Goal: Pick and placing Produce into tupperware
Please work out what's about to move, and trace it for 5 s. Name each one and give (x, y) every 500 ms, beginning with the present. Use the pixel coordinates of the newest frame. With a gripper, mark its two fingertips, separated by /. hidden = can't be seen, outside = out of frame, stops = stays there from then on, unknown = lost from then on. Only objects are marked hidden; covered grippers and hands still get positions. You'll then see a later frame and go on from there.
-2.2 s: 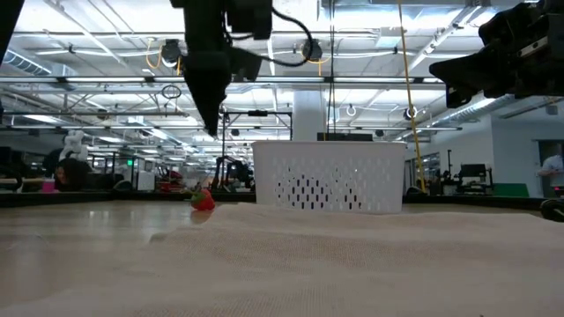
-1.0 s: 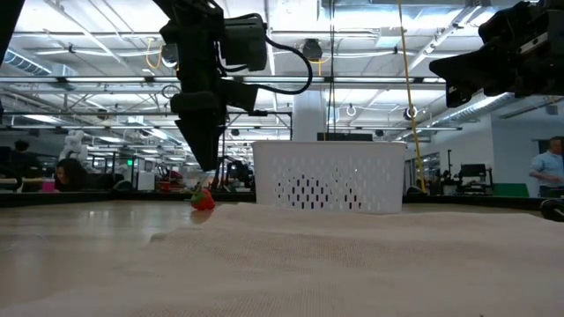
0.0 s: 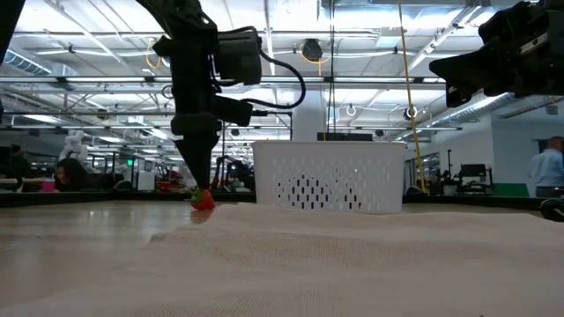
red strawberry: (203, 200) (203, 200) (203, 200) (203, 200) (199, 191) (191, 131) (191, 90) (201, 79) (211, 81) (248, 81) (296, 70)
robot's left gripper: (206, 184)/(203, 190) (205, 202)/(201, 210) (207, 201)/(204, 209) (206, 203)/(204, 206) (202, 193)/(200, 195) (201, 122)/(199, 121) (197, 90)/(196, 88) (204, 84)/(202, 81) (214, 83)/(215, 80) (250, 87)/(249, 82) (304, 71)/(303, 64)

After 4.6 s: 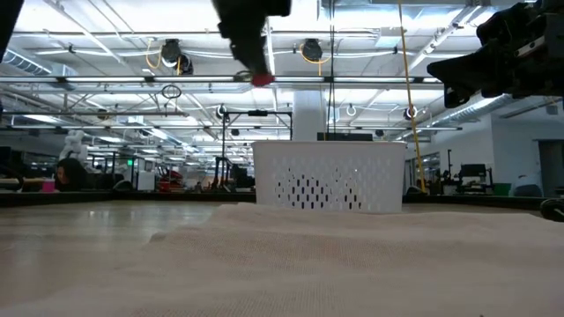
red strawberry: (260, 77) (305, 68) (331, 85) (330, 121) (327, 152) (319, 169) (315, 172) (335, 166) hidden hidden hidden
robot's left gripper: (263, 83)/(262, 77) (308, 73)/(306, 66) (334, 90)/(330, 84) (335, 126)/(328, 125) (333, 152)/(328, 150) (322, 170)/(317, 167) (318, 175)/(312, 173) (342, 166)/(338, 164) (339, 192)/(335, 192) stops

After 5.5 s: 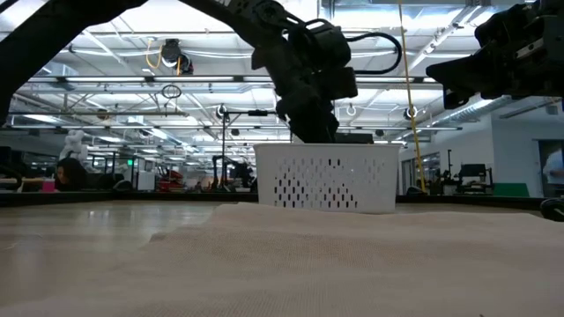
robot's left gripper: (339, 167)/(333, 166) (339, 166)/(338, 166) (334, 115)/(334, 115) (280, 20)/(280, 20) outside outside (197, 23)/(197, 23) (192, 29)/(192, 29) (185, 61)/(185, 61) (163, 58)/(163, 58) (153, 66)/(153, 66)

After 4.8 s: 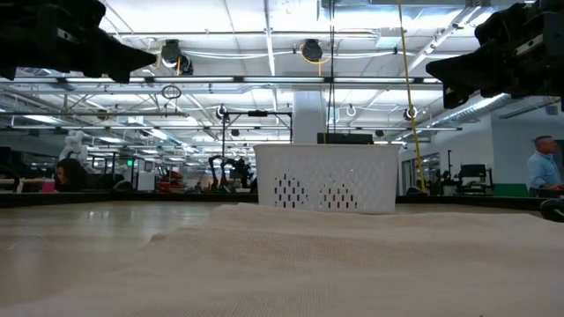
robot's left gripper: (156, 60)/(156, 60) (144, 57)/(144, 57) (132, 53)/(132, 53) stops
robot's right gripper: (429, 71)/(429, 71) (429, 70)/(429, 70) (429, 71)/(429, 71) (429, 71)/(429, 71) (429, 72)/(429, 72) (427, 44)/(427, 44) (414, 43)/(414, 43) (434, 32)/(434, 32) (472, 47)/(472, 47) (494, 58)/(494, 58) (504, 50)/(504, 50)

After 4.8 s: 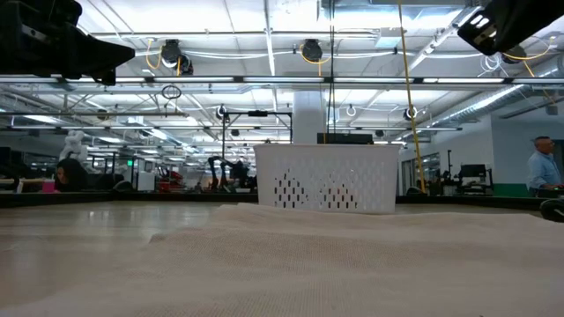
robot's right gripper: (501, 46)/(501, 46) (515, 65)/(515, 65) (521, 50)/(521, 50) (540, 53)/(540, 53) (511, 66)/(511, 66) (500, 70)/(500, 70) (508, 68)/(508, 68) (509, 68)/(507, 69) (513, 65)/(502, 71) stops

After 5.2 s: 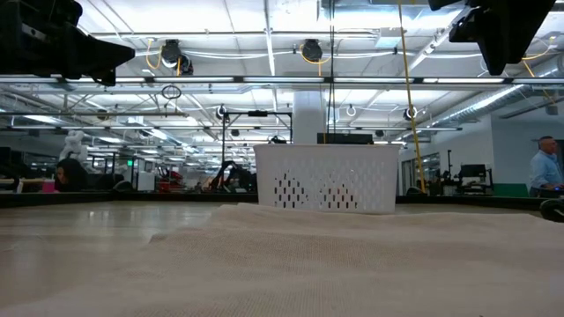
robot's right gripper: (511, 63)/(497, 72) (511, 64)/(496, 72) (501, 66)/(486, 74) (543, 137)/(523, 140) (544, 164)/(521, 165) (547, 161)/(516, 162) (550, 169)/(517, 170) (562, 190)/(529, 189) outside/(525, 195) (562, 198)/(521, 195) outside/(525, 199)

